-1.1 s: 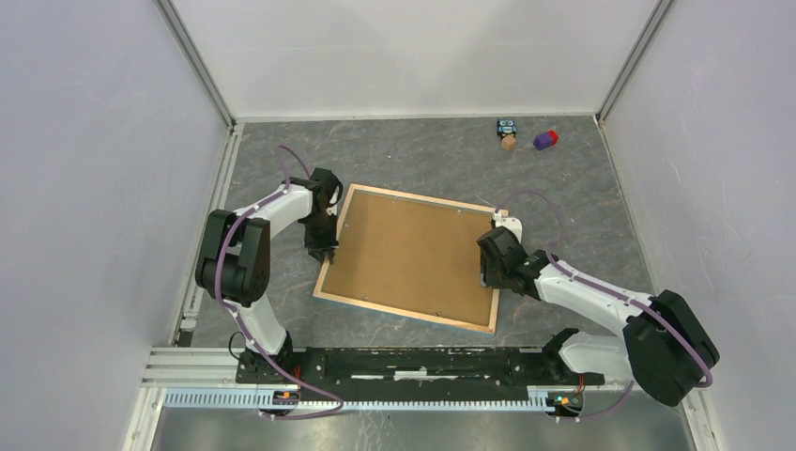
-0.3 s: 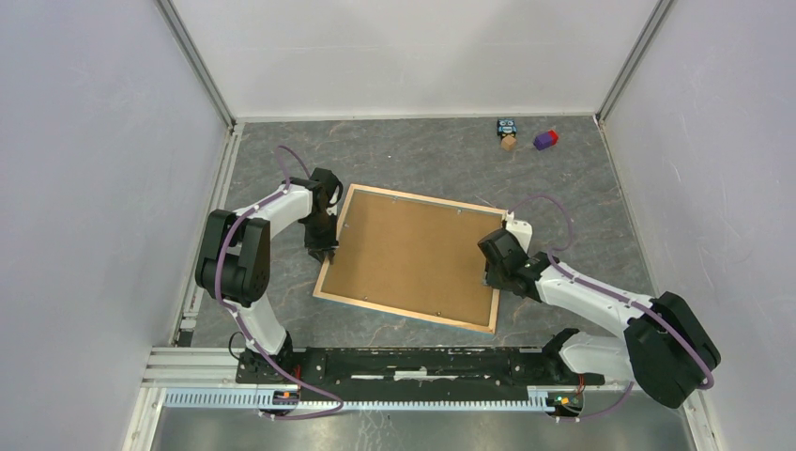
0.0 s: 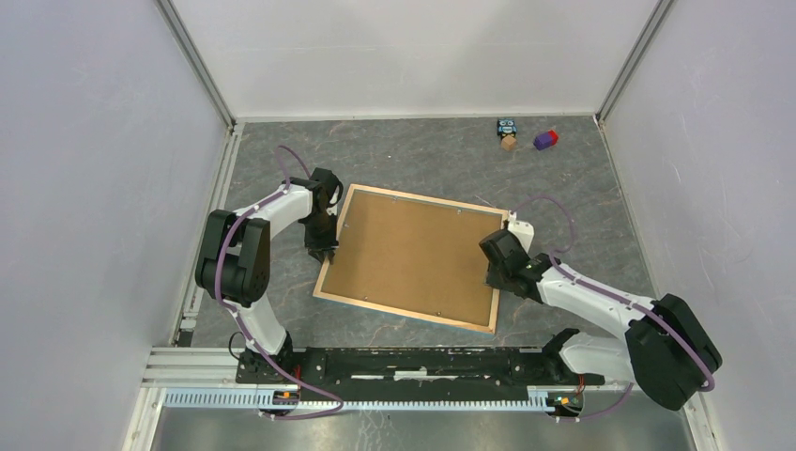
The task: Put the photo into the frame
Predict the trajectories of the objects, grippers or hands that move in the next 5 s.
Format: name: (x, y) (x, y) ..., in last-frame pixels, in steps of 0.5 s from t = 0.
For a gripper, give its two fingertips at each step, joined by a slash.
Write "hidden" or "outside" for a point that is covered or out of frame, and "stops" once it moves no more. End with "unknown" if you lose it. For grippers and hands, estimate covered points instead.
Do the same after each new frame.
blue wooden picture frame: (417, 255) (417, 255) (417, 255) (414, 254) (413, 253) (415, 256) (417, 259) (414, 257) (412, 240) (399, 202) (331, 140)
robot's left gripper: (326, 262)/(332, 261) (326, 262)/(332, 261) (326, 262)/(332, 261) (324, 260)/(330, 260) (320, 234)/(347, 232) (414, 293)/(435, 324) (460, 320)/(468, 360) (457, 302)/(458, 324) (458, 291)/(458, 297) (444, 218)/(449, 226) (317, 101)/(328, 101)
robot's right gripper: (491, 279)/(501, 281) (491, 279)/(499, 281) (491, 279)/(499, 281) (480, 273)/(504, 278) (487, 265)/(500, 266) (499, 266)/(499, 266) (501, 269)/(501, 269) (500, 263)/(500, 263) (496, 234)/(513, 237) (556, 168)/(602, 177) (551, 187)/(596, 194)

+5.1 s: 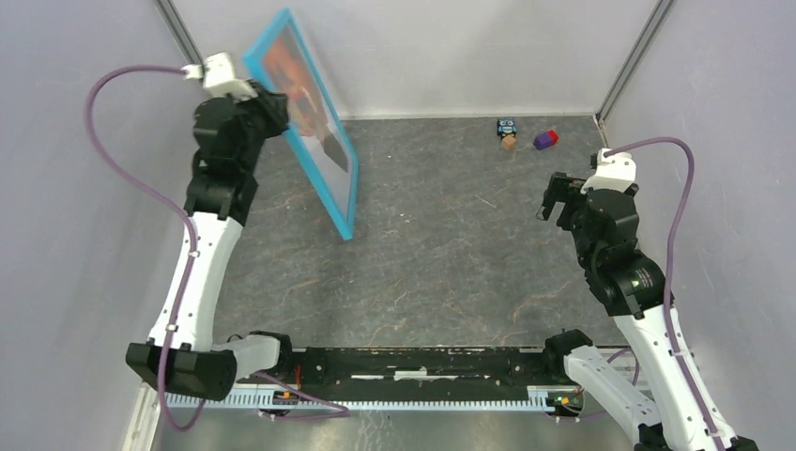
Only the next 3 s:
blue wooden picture frame: (311, 122) (291, 148) (295, 161) (298, 163) (300, 166) stops
robot's left gripper: (275, 97)/(284, 94) (228, 178)/(228, 171) (240, 190)/(238, 184) (245, 205)/(242, 192) (246, 214)/(246, 180) (344, 190)/(371, 187) (328, 172)/(354, 185)
robot's right gripper: (549, 190)/(593, 196) (542, 193)/(586, 198) (532, 200)/(574, 202) (526, 204)/(567, 205) (518, 210)/(558, 210) (506, 237)/(542, 230) (513, 235)/(551, 227)

